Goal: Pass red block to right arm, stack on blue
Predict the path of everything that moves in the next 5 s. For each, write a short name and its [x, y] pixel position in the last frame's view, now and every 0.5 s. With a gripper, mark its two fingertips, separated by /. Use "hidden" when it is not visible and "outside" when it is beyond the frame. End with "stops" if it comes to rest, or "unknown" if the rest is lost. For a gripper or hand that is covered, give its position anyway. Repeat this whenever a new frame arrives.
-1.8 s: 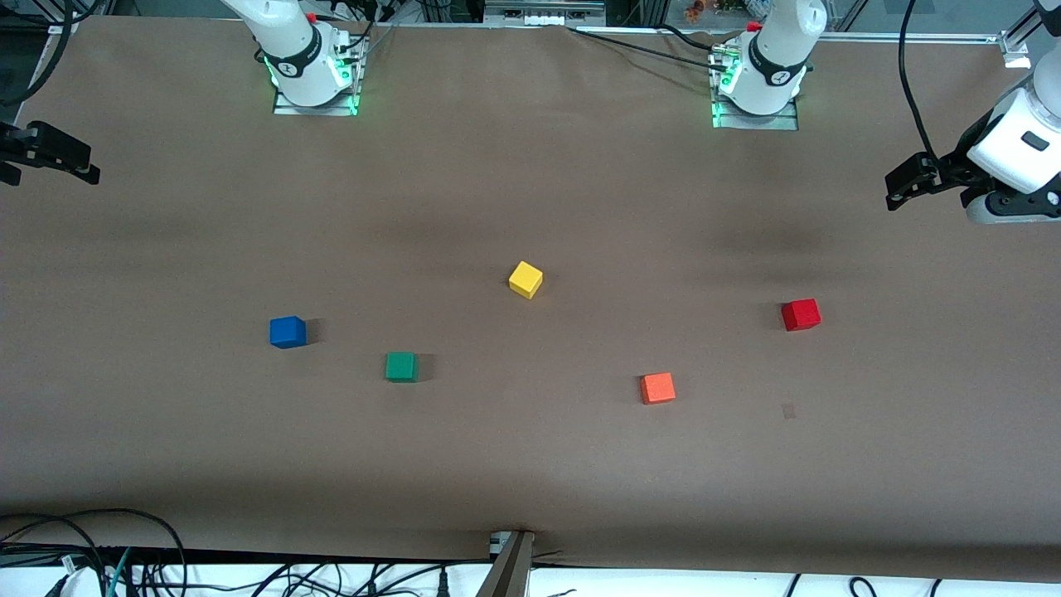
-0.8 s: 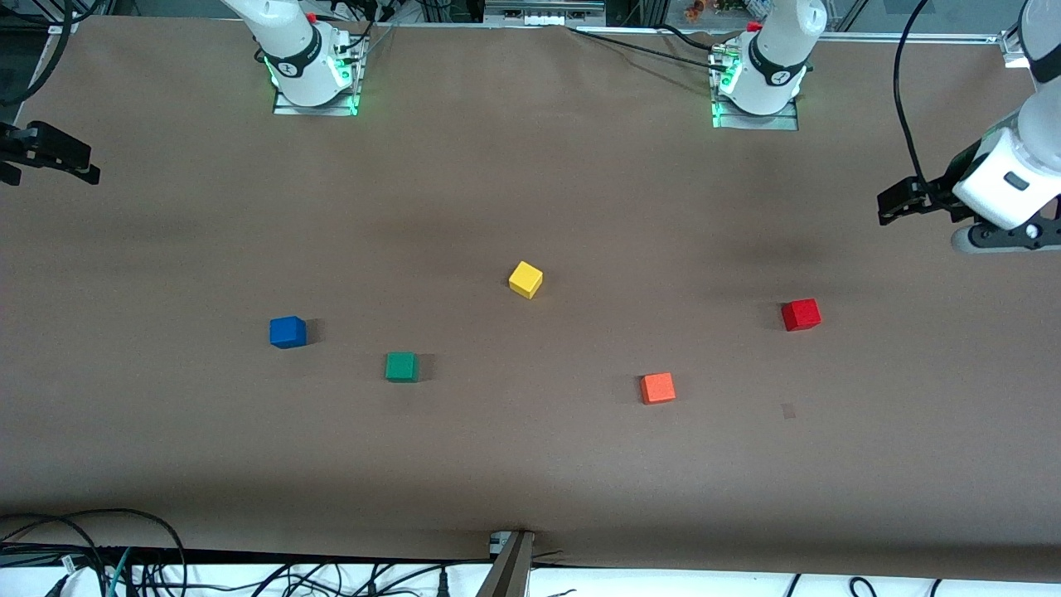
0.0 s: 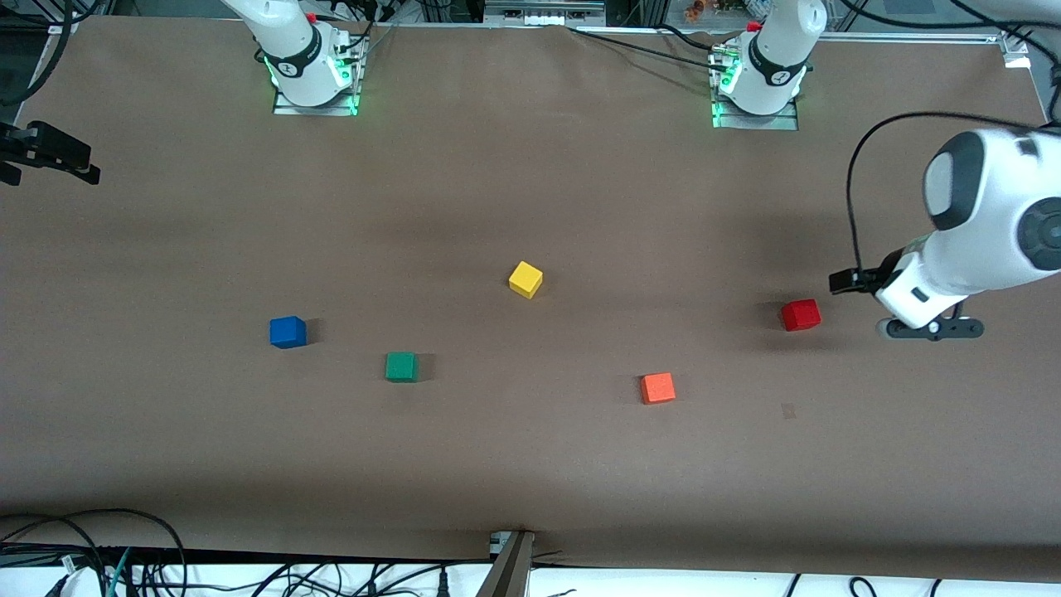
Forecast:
red block: [801, 315] [801, 315] [801, 315] [805, 320] [811, 330] [774, 335] [697, 331] [624, 311] [562, 282] [524, 265] [524, 269]
robot's left gripper: [836, 287]/[889, 286] [794, 311]/[839, 309] [778, 316]/[820, 315] [780, 317]/[806, 318] [808, 325]/[834, 333] [752, 323]/[773, 343] [684, 314]/[695, 344] [608, 297]/[612, 331] [534, 263]/[535, 298] [512, 252]/[511, 287] [512, 254]/[512, 289]
robot's right gripper: [22, 179]/[95, 178] [23, 179]/[95, 178] [23, 179]/[96, 178] [35, 184]/[107, 182] [106, 221]/[170, 214] [229, 262]/[278, 247] [358, 291]/[386, 280] [440, 303]/[459, 298] [501, 297]/[517, 295] [516, 294]/[532, 296] [516, 278]/[532, 281]

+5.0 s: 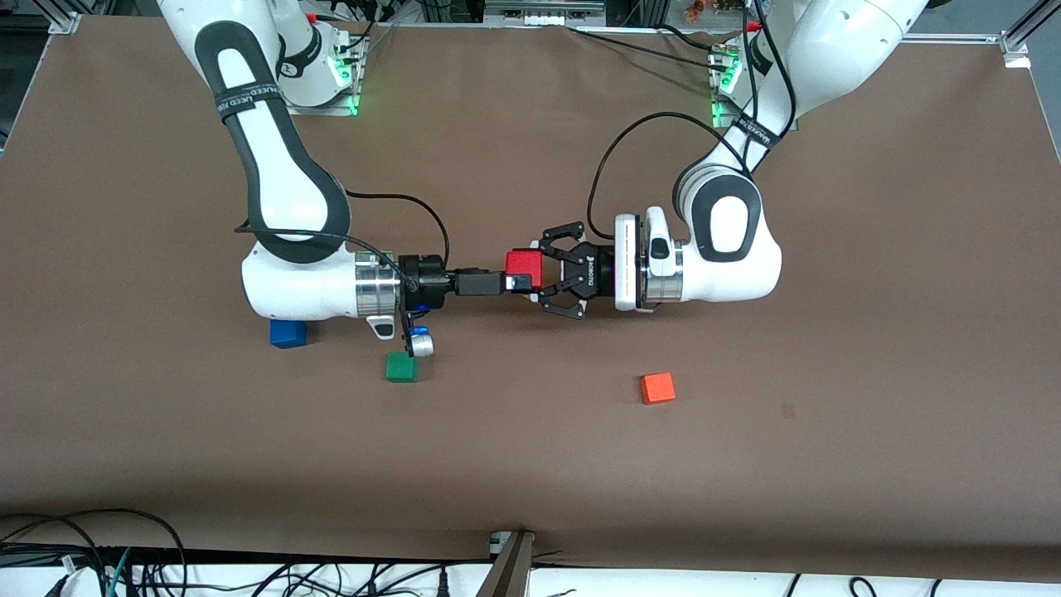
red block: [524, 269] [524, 270] [524, 270] [524, 270] [524, 270] [524, 270] [524, 271] [502, 281] [468, 295] [422, 306] [355, 312]
robot's left gripper: [512, 254]/[512, 289] [512, 255]/[511, 290] [512, 256]/[511, 290] [511, 256]/[511, 291] [511, 256]/[511, 291] [511, 256]/[511, 291] [512, 254]/[512, 295] [518, 245]/[518, 304] [551, 243]/[552, 303] [628, 216]/[630, 274] [703, 213]/[715, 266]
robot's right gripper: [516, 279]/[532, 282] [510, 270]/[526, 273] [507, 276]/[521, 273] [503, 275]/[508, 265] [506, 278]/[509, 267] [522, 278]/[526, 268] [527, 277]/[530, 271] [524, 281]/[526, 275] [491, 297]/[497, 289] [409, 313]/[427, 303] [306, 324]/[332, 313]

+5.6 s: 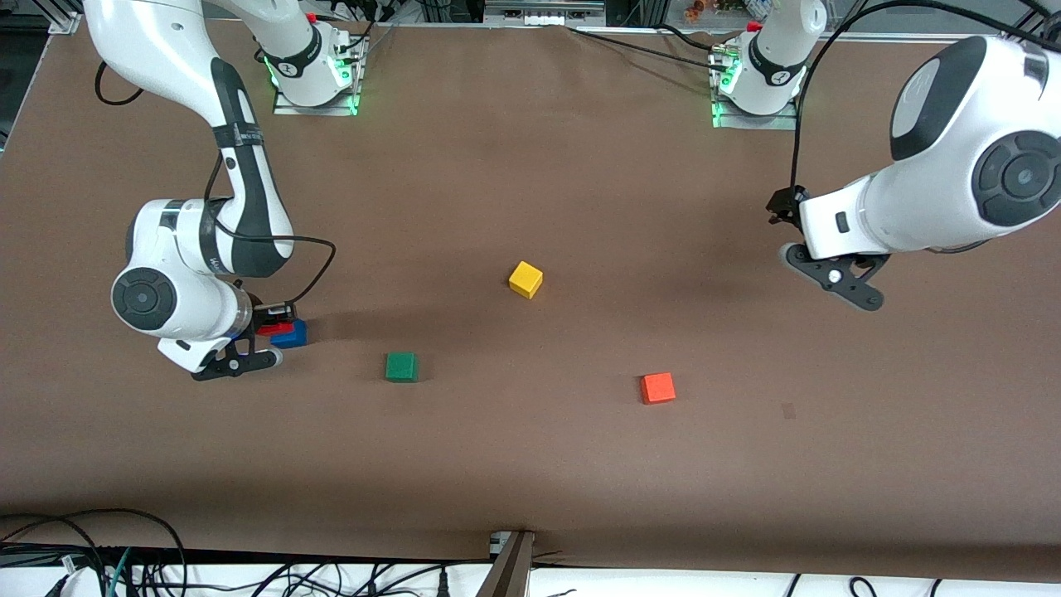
robot's left gripper: [776, 217]/[827, 249] [857, 225]/[929, 244] [891, 210]/[964, 219] [895, 196]/[968, 203] stops
robot's right gripper: [257, 324]/[286, 319] [259, 331]/[288, 327] [260, 333]/[288, 329] [260, 332]/[289, 328] [260, 329]/[288, 325] [260, 328]/[288, 324] [244, 331]/[292, 325] [191, 308]/[247, 301] [131, 265]/[195, 259] [97, 228]/[162, 229] [103, 177]/[169, 179]

